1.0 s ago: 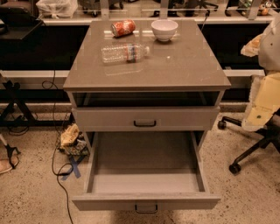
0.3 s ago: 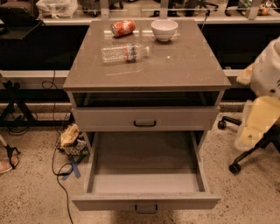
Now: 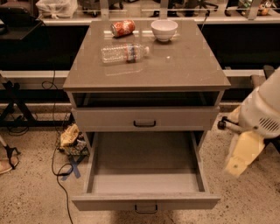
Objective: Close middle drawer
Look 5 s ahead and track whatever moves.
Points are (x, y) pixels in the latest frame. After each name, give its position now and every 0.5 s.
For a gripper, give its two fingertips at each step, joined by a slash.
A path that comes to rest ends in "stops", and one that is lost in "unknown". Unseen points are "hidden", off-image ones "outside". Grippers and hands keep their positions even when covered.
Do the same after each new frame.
gray drawer with black handle: (146, 167) (146, 167) (146, 167) (146, 167) (146, 167) (146, 166) (146, 164) (146, 161) (146, 161) (146, 158) (145, 151)
robot gripper with yellow fingers: (229, 174)/(228, 117) (209, 206)/(212, 172) (192, 222)/(196, 221) (192, 222)/(195, 221) (193, 222)/(197, 222) (193, 222)/(196, 222) (187, 220)/(186, 215) (182, 217)/(177, 208) (181, 215)/(174, 204) (182, 207)/(176, 198) (182, 202)/(176, 194)

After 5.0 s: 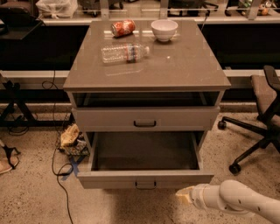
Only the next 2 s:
gray drawer with black handle: (145, 151) (145, 147) (145, 138) (145, 133) (145, 129)
robot gripper with yellow fingers: (182, 202)/(176, 194) (176, 185)/(171, 179) (169, 171)/(165, 165) (167, 163)/(164, 158) (165, 156)/(162, 151)

